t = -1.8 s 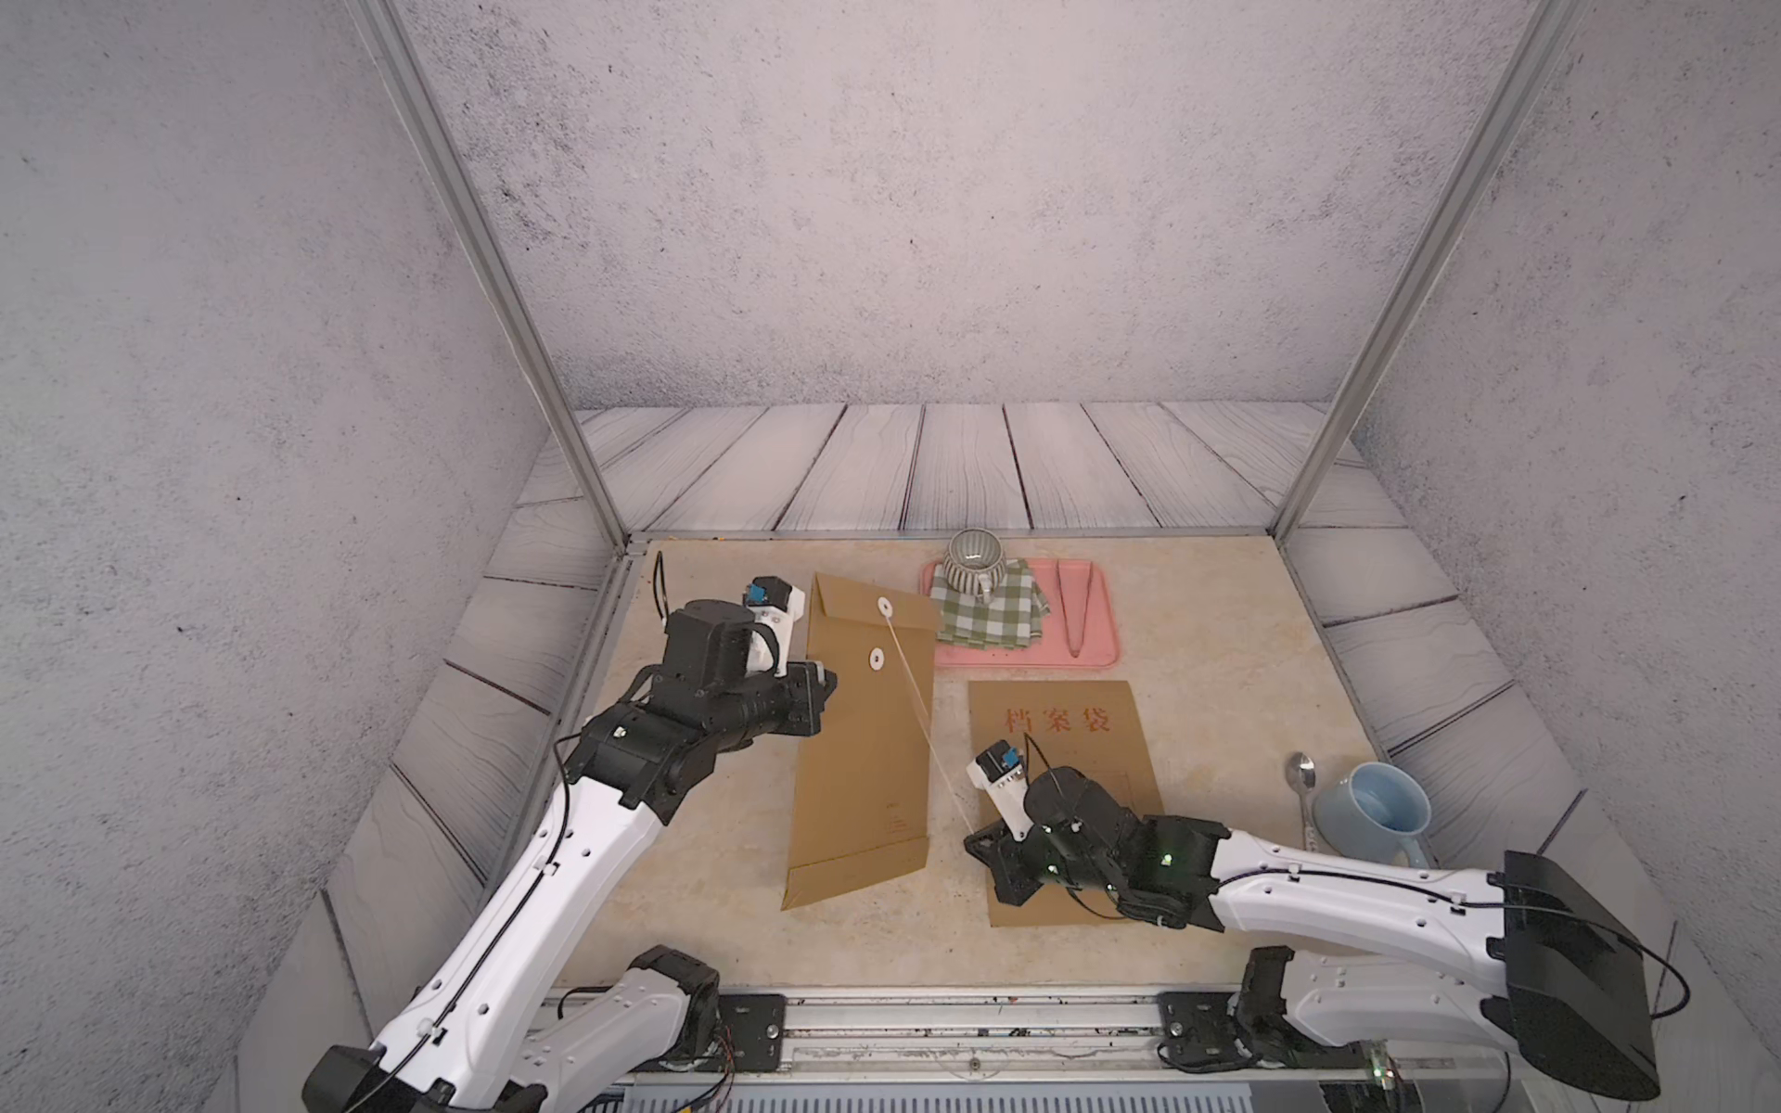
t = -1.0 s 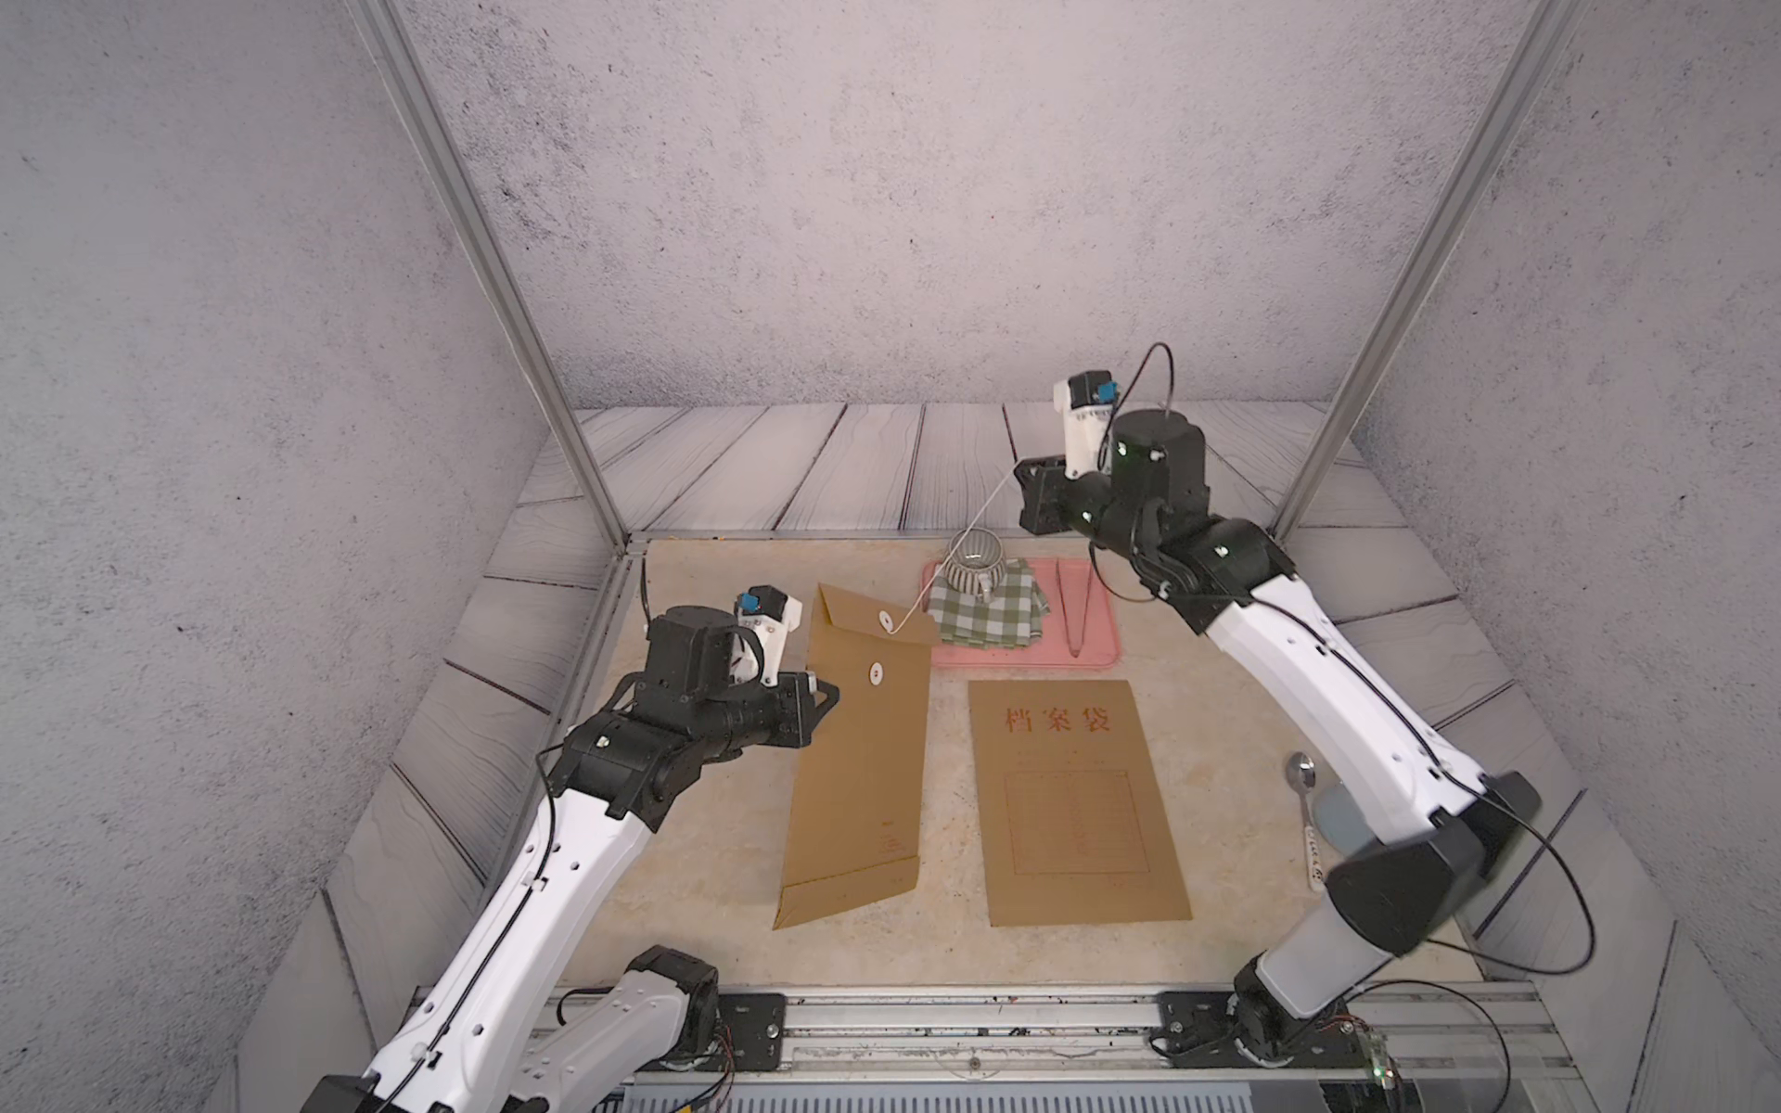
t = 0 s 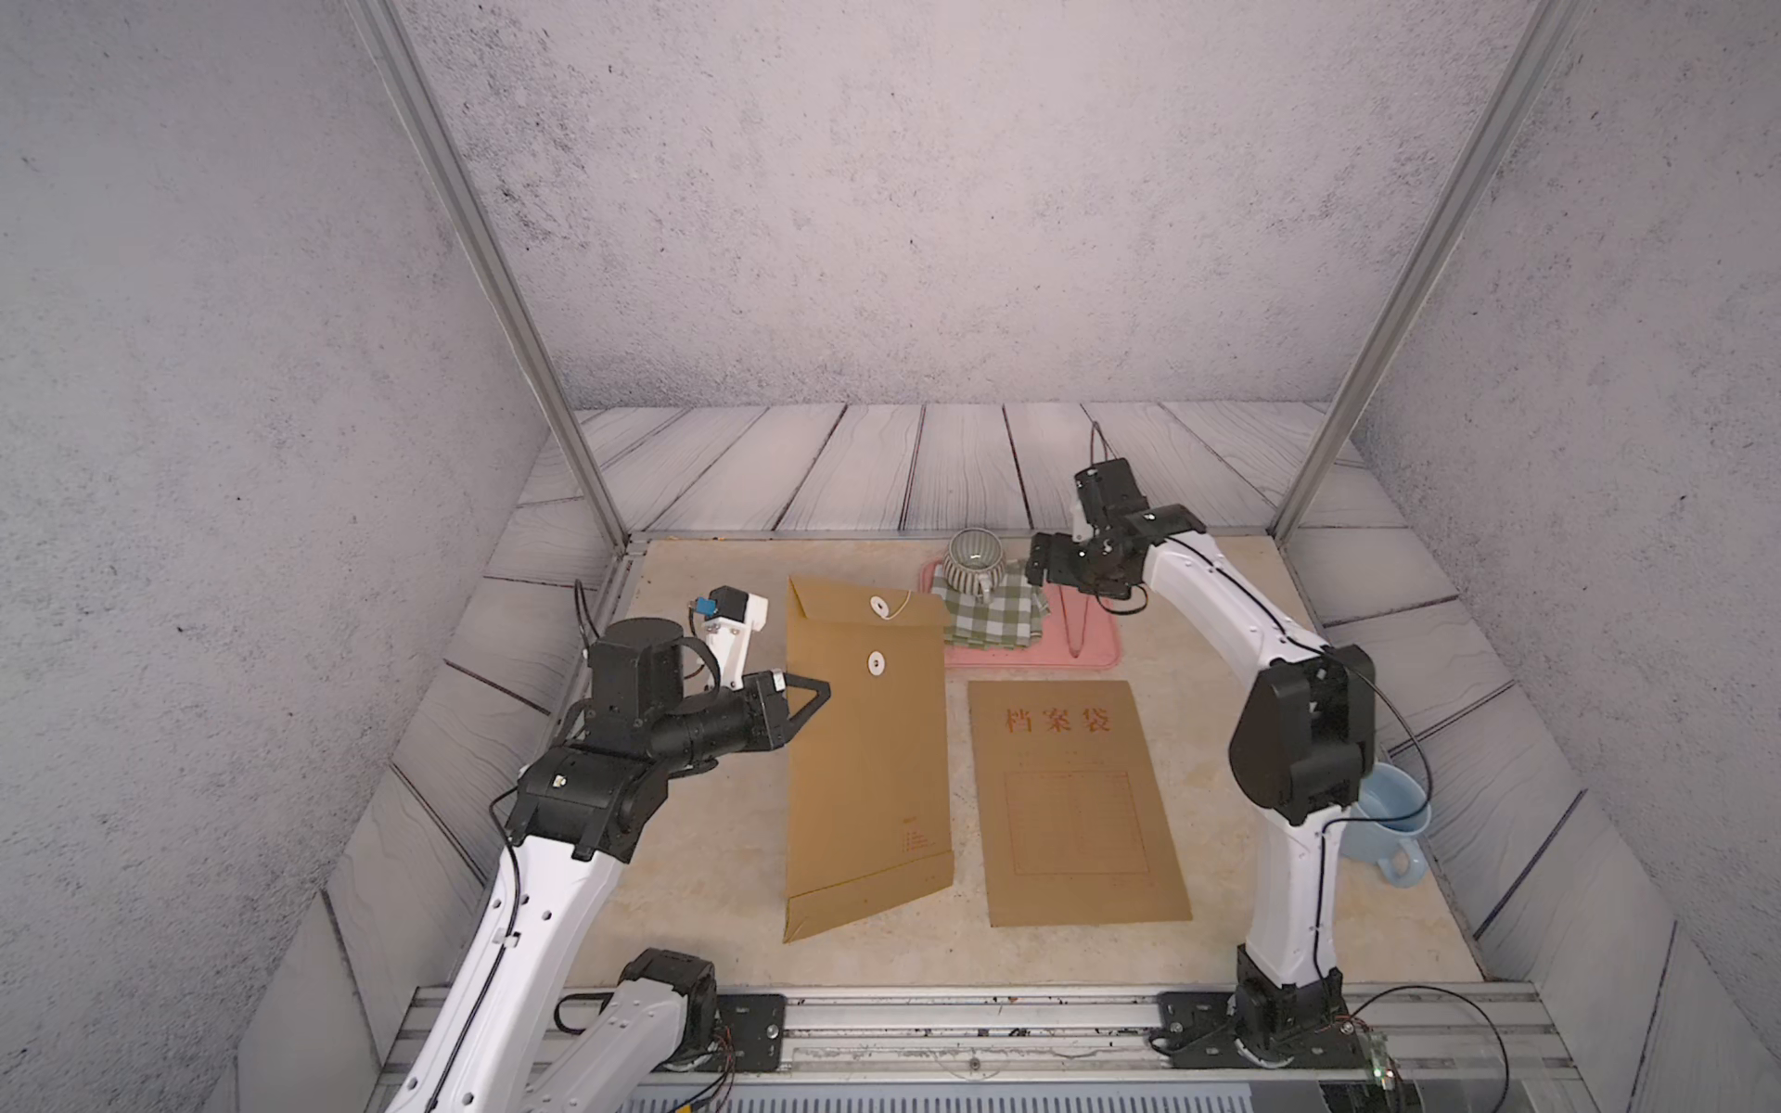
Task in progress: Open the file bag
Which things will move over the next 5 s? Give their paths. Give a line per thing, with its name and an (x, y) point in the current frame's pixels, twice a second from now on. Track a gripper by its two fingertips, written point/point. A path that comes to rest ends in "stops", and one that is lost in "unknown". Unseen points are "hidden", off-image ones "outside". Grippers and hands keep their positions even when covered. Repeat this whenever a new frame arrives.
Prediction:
brown paper file bag: (868, 748) (852, 763) (859, 783) (864, 788) (861, 784) (856, 789) (848, 795) (840, 797) stops
robot's left gripper: (826, 689)/(827, 689) (812, 702)/(814, 701) (747, 698)/(795, 684) (821, 786)/(823, 785) (821, 807)/(822, 806) (818, 728)/(831, 723) (822, 671)/(823, 671) (805, 674)/(806, 674) (791, 673)/(793, 673) (788, 649)/(811, 639) (862, 675)/(886, 668)
robot's right gripper: (1023, 571)/(1083, 581) (1003, 667)/(1064, 662) (938, 746)/(989, 738) (880, 712)/(893, 710) (880, 666)/(894, 664) (880, 661)/(893, 659) (874, 670)/(887, 669) (898, 679)/(921, 678) (909, 680)/(930, 679) (958, 665)/(1014, 659) (1115, 773)/(1178, 800)

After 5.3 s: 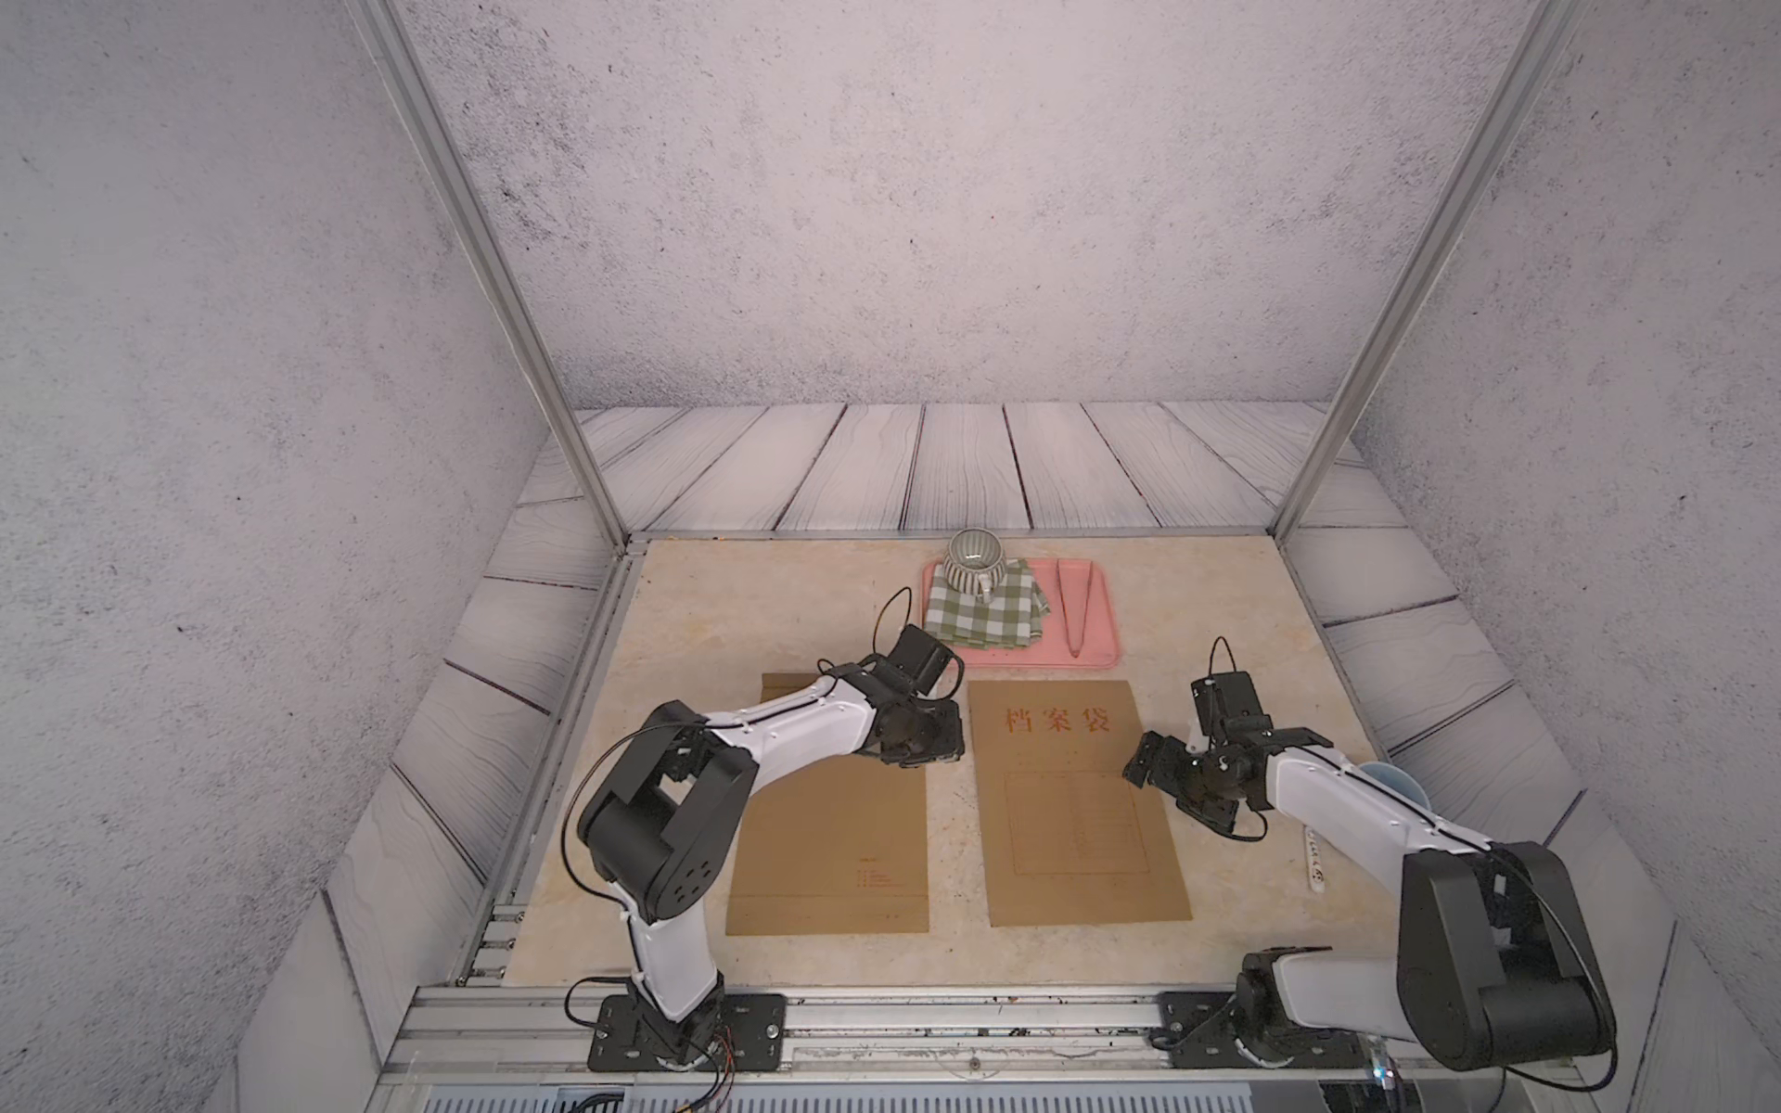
brown paper file bag: (1074, 799) (1074, 799) (1063, 799) (1057, 800) (1066, 807) (1065, 806) (1056, 798) (1055, 791) (1058, 729) (1038, 688) (1029, 676)
robot's left gripper: (939, 751)/(964, 748) (973, 764)/(988, 762) (972, 761)/(979, 760) (972, 760)/(978, 759) (965, 763)/(972, 762) (995, 761)/(996, 760) (991, 755)/(992, 755) (991, 754)/(992, 754) (1008, 619)/(1056, 620) (1016, 588)/(1074, 596) (1006, 579)/(1029, 582)
robot's right gripper: (1125, 774)/(1182, 808) (1118, 784)/(1169, 816) (1120, 792)/(1148, 811) (1113, 782)/(1140, 800) (1133, 811)/(1186, 846) (1125, 851)/(1169, 888) (1112, 829)/(1132, 851) (1116, 821)/(1120, 825) (1115, 738)/(1116, 739) (1067, 699)/(1069, 698) (1056, 695)/(1057, 694)

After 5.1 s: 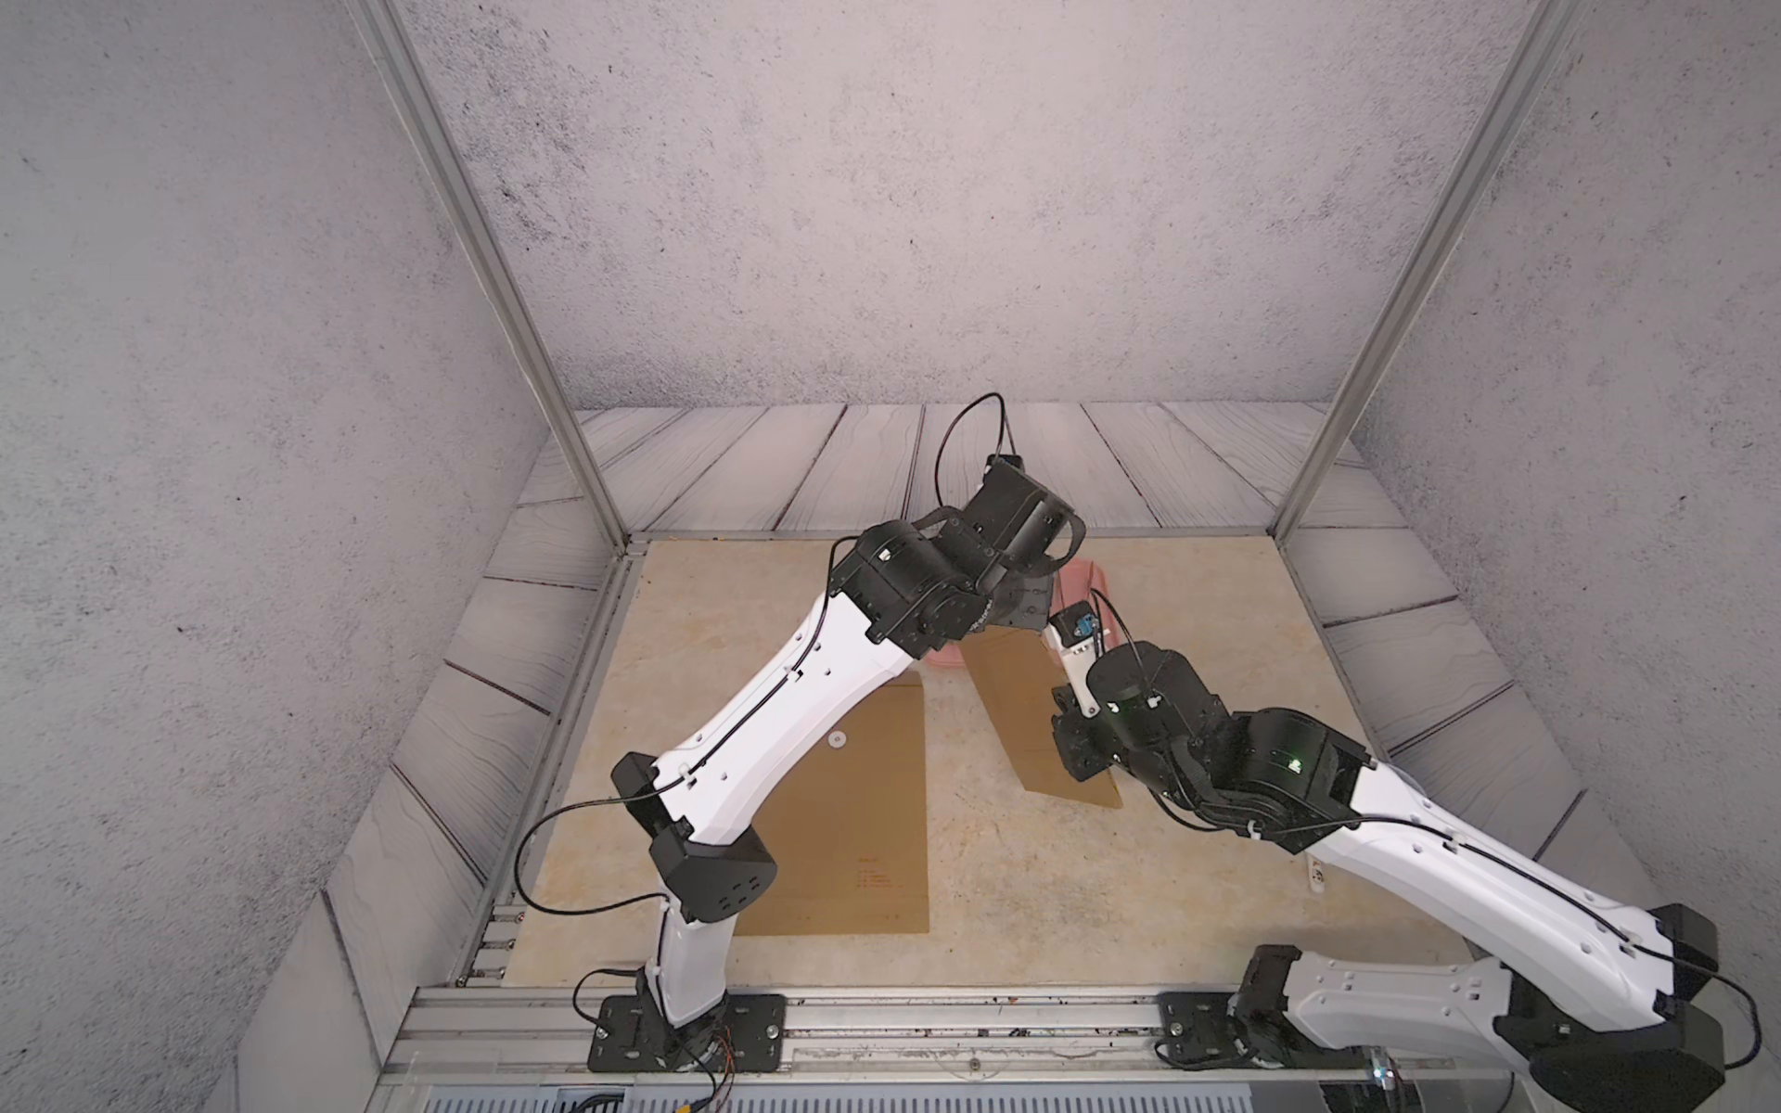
brown paper file bag: (1027, 673) (1017, 676) (1008, 676) (1010, 669) (1019, 658) (1023, 648) (1017, 651) (996, 665) (982, 681) (976, 687) (966, 683)
robot's left gripper: (1011, 581)/(1020, 582) (1004, 603)/(1007, 604) (938, 606)/(940, 607) (934, 605)/(935, 606) (907, 577)/(907, 578) (909, 576)/(914, 577) (924, 586)/(927, 586) (936, 606)/(936, 606) (956, 645)/(957, 646) (975, 662)/(976, 664) (984, 659)/(987, 662)
robot's right gripper: (1055, 694)/(1057, 693) (1075, 717)/(1152, 689) (1063, 646)/(1098, 646) (1077, 645)/(1076, 632) (1087, 660)/(1085, 650) (1090, 648)/(1090, 648) (1079, 651)/(1079, 650) (1073, 660)/(1072, 656) (1104, 653)/(1123, 637) (1036, 684)/(1044, 666) (1014, 665)/(1021, 652)

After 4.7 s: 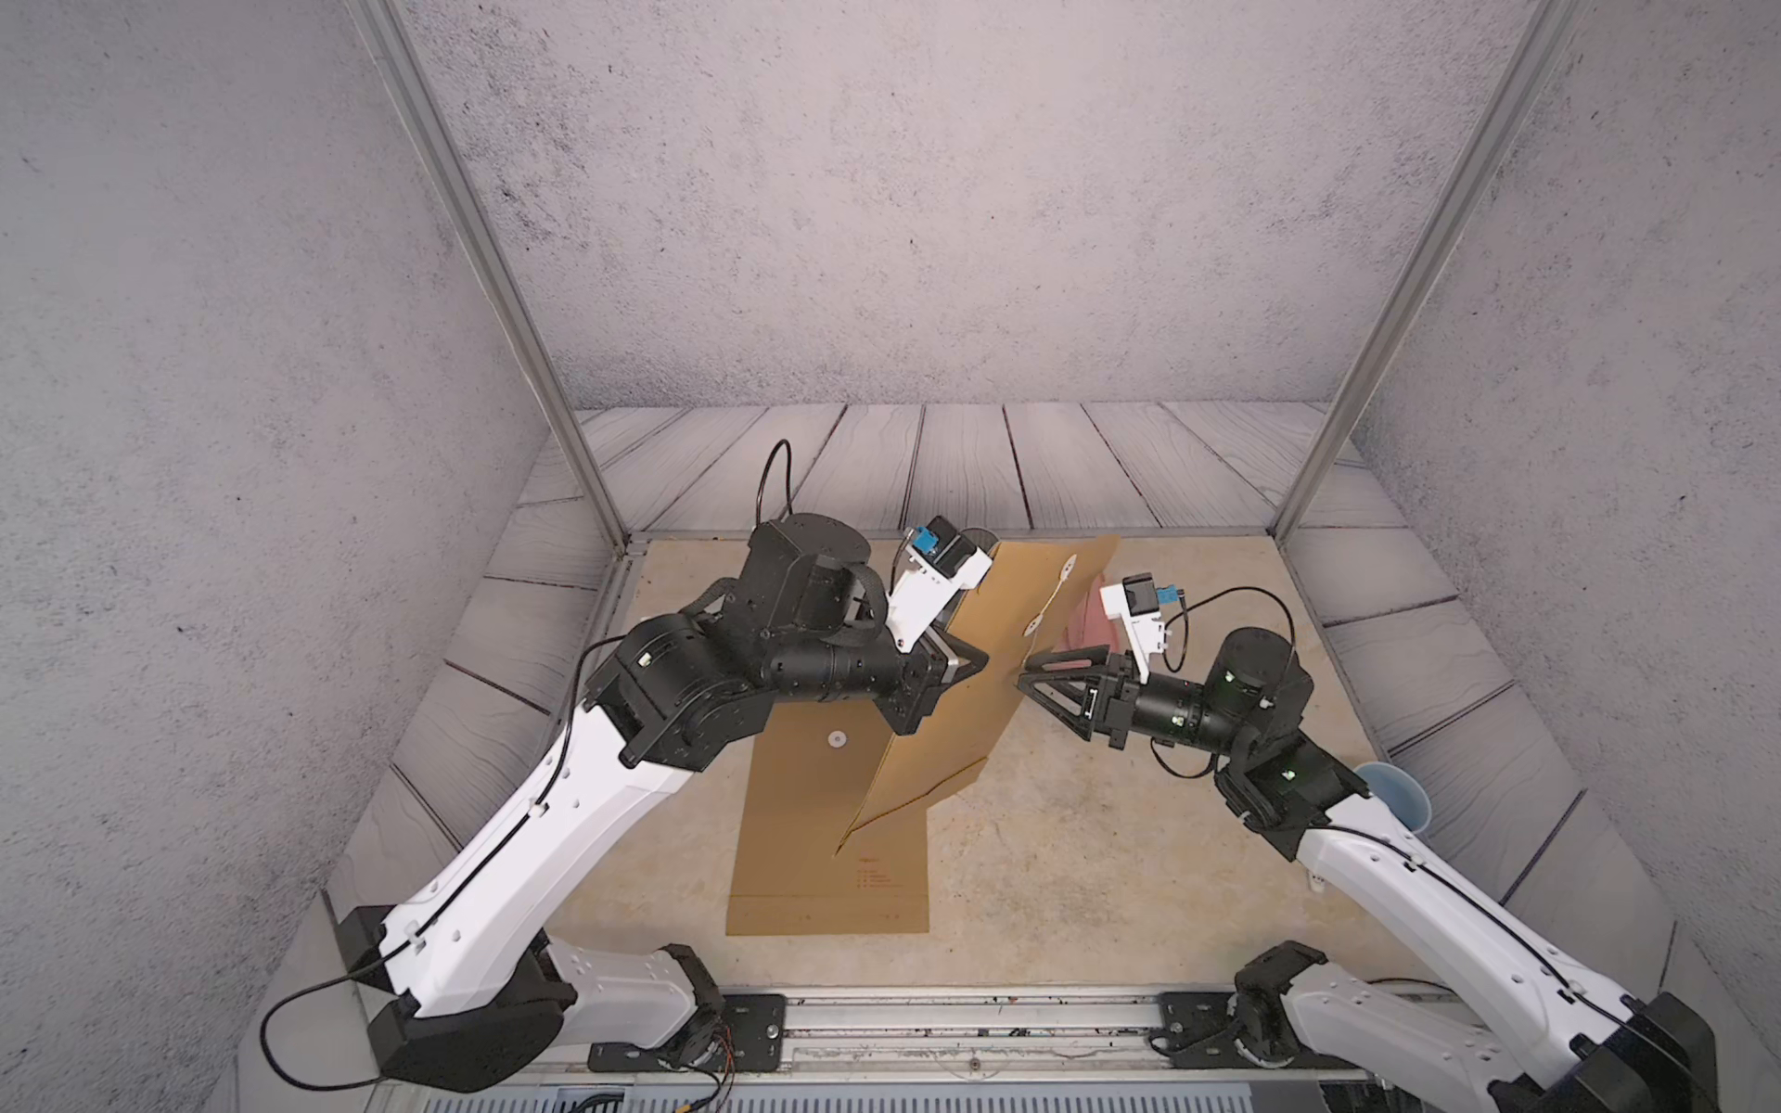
brown paper file bag: (971, 684) (963, 682) (957, 679) (952, 682) (982, 692) (998, 694) (1004, 696) (1008, 703) (1010, 708) stops
robot's right gripper: (1020, 680)/(1028, 664) (1013, 655)/(1018, 646) (1001, 649)/(1002, 647) (1043, 646)/(1044, 646) (1040, 618)/(1040, 618) (1026, 725)/(1027, 724) (1098, 642)/(1099, 642) (1109, 545)/(1109, 545) (1030, 642)/(1031, 641) (1098, 699)/(1099, 699) (1147, 595)/(1148, 595)

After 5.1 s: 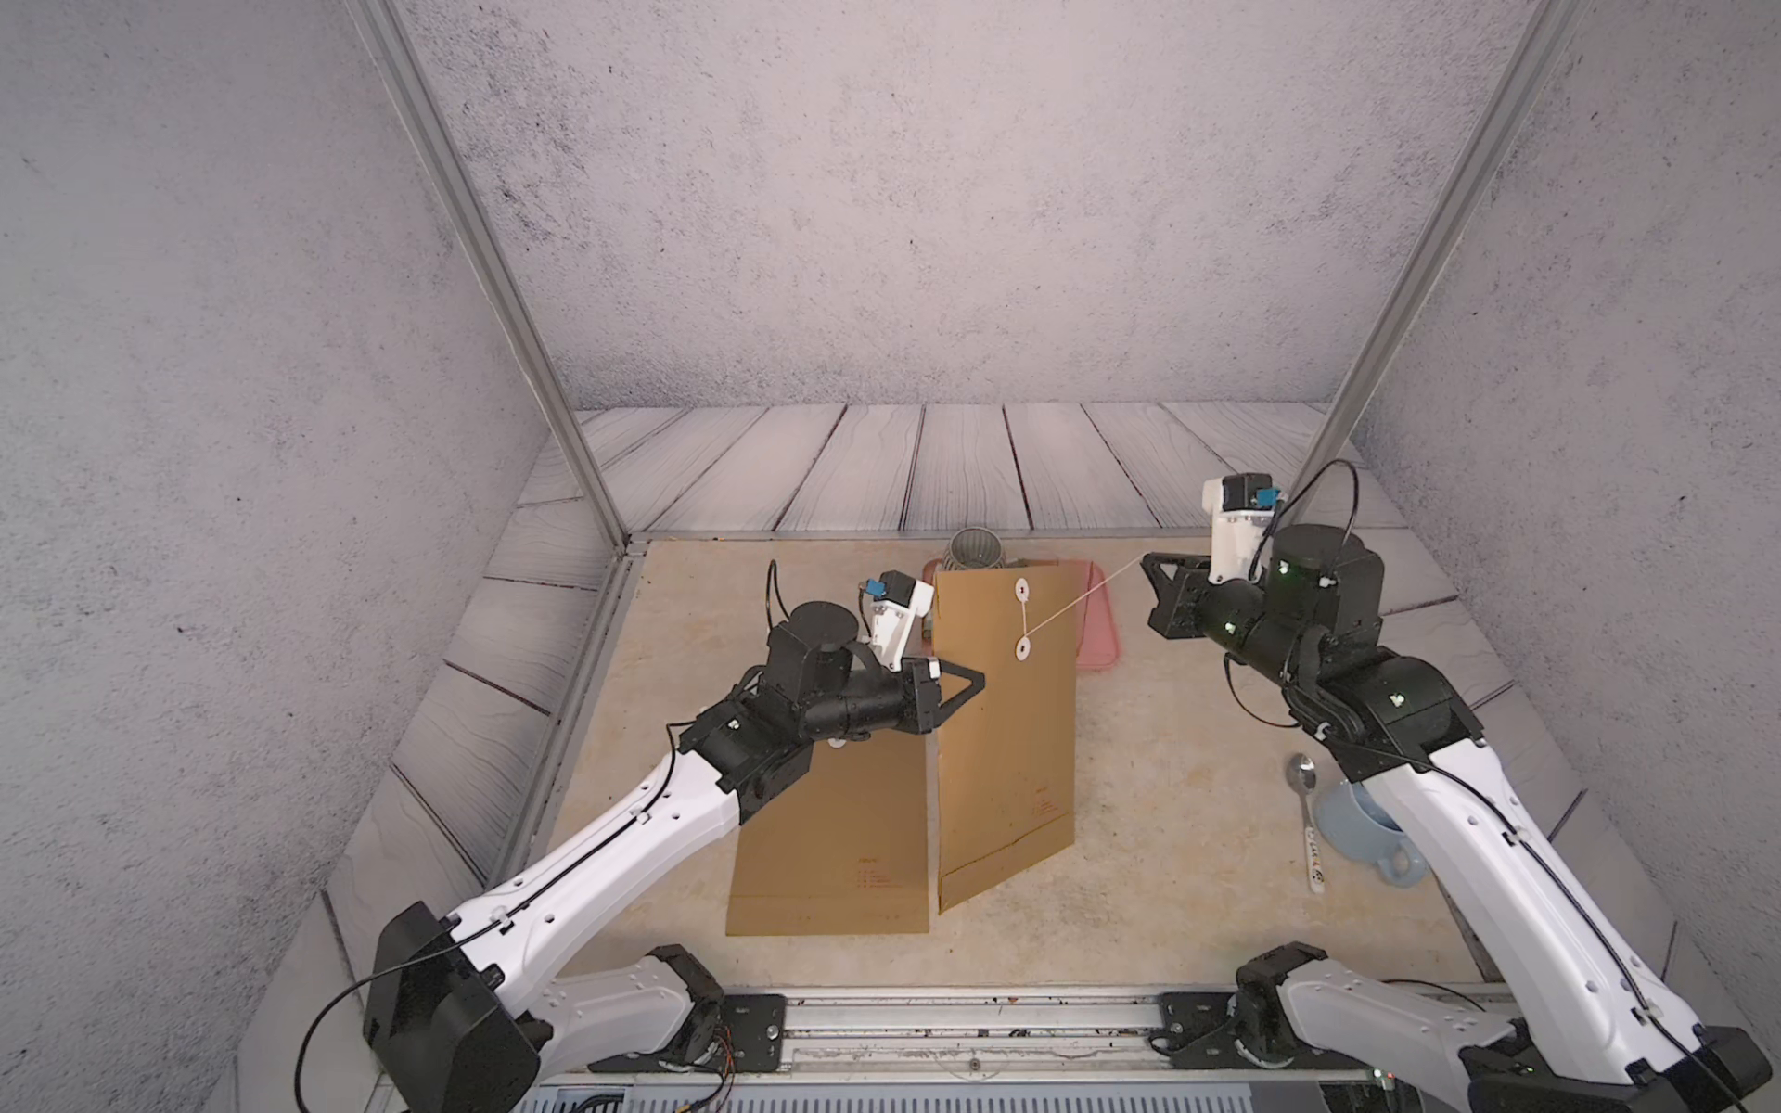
brown paper file bag: (1005, 723) (1005, 737) (1011, 733) (1017, 737) (1009, 754) (1007, 761) (1007, 765) (1008, 766) (1011, 769) (1002, 763) (1000, 779)
robot's left gripper: (980, 678)/(982, 678) (986, 689)/(988, 689) (989, 681)/(991, 681) (981, 681)/(982, 681) (980, 702)/(981, 703) (979, 709)/(981, 709) (977, 707)/(978, 707) (976, 708)/(978, 708) (974, 710)/(976, 710) stops
robot's right gripper: (1144, 561)/(1145, 561) (1015, 617)/(1016, 617) (1073, 786)/(1074, 785) (1171, 696)/(1172, 696) (1146, 550)/(1147, 551) (1046, 728)/(1047, 727) (1107, 832)/(1108, 832) (1046, 726)/(1047, 726) (1051, 822)/(1052, 821) (1183, 762)/(1185, 762) (1183, 626)/(1184, 626)

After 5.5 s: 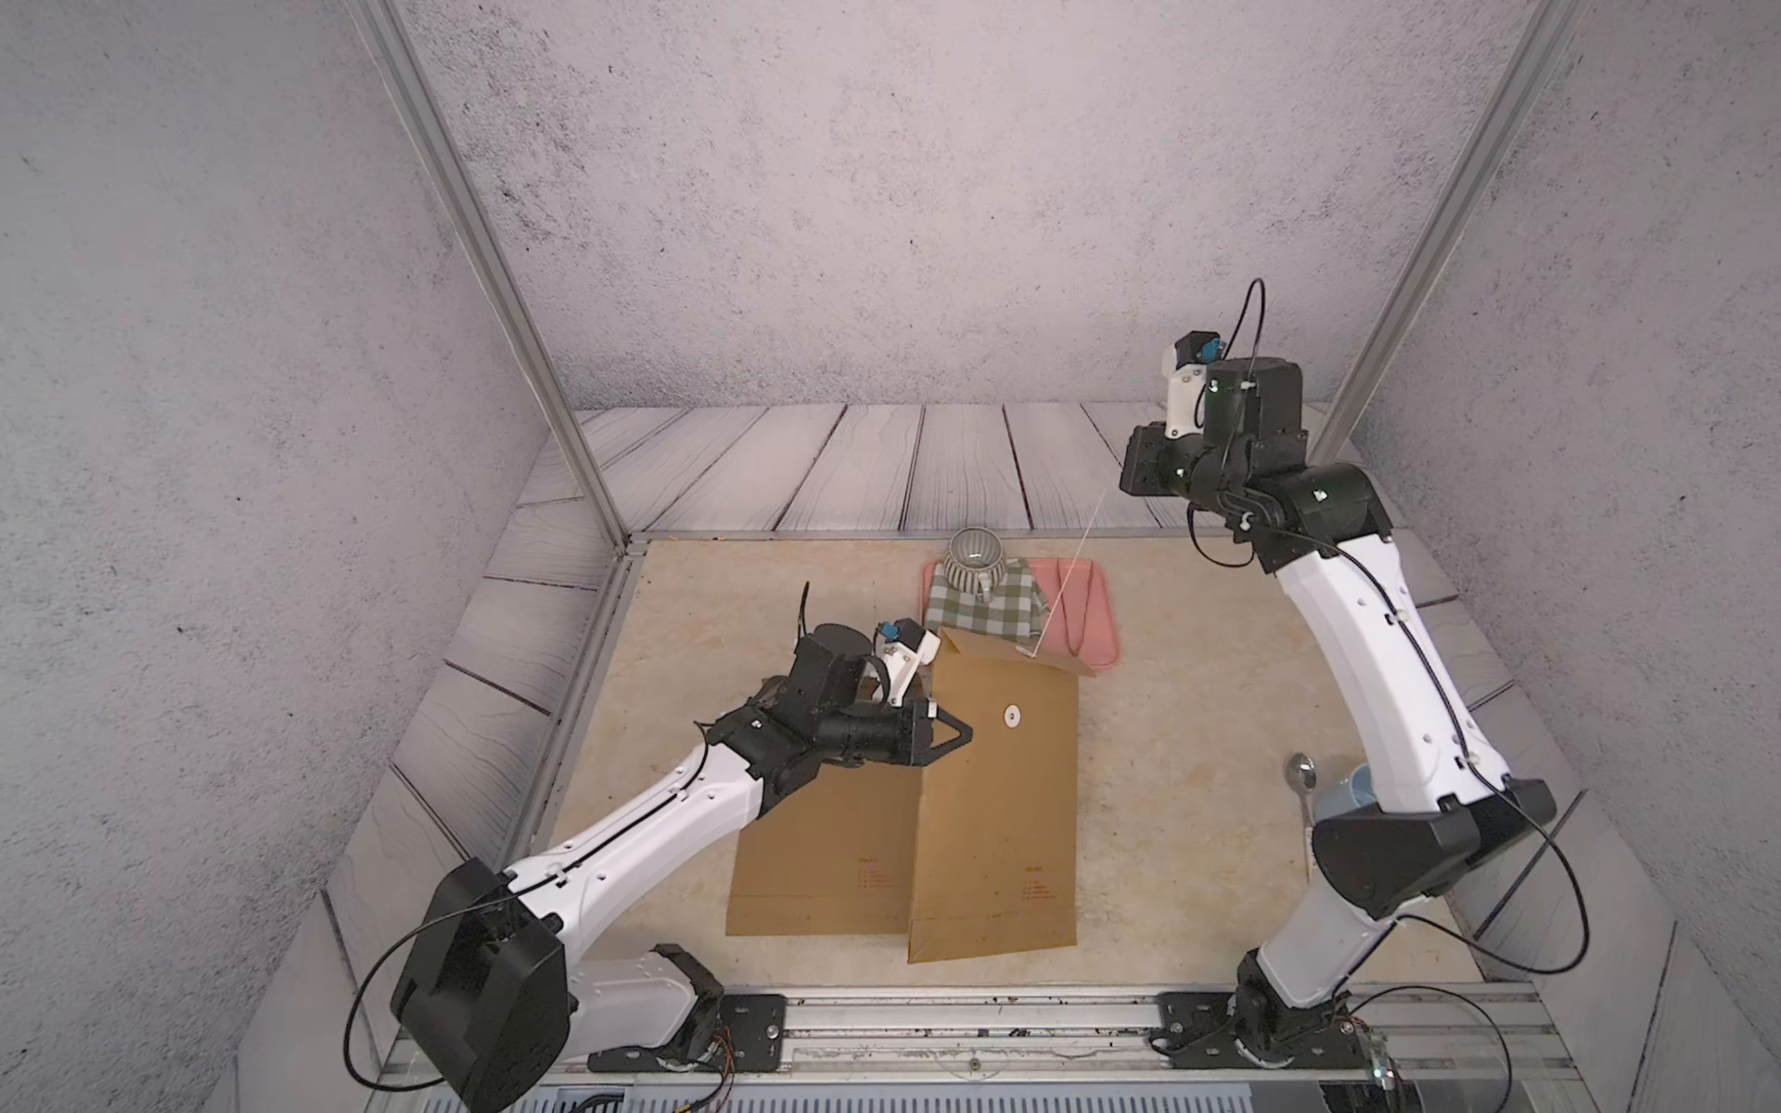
brown paper file bag: (999, 796) (993, 807) (988, 796) (1030, 801) (1038, 804) (1035, 810) (1024, 793) (1013, 812) stops
robot's right gripper: (1127, 443)/(1128, 443) (1064, 595)/(1088, 601) (1135, 606)/(1195, 621) (1134, 641)/(1209, 651) (1207, 664)/(1298, 682) (1322, 501)/(1413, 531) (1039, 737)/(1089, 738) (1033, 694)/(1066, 701) (1109, 689)/(1136, 699) (1135, 576)/(1172, 584) (1114, 637)/(1153, 642)

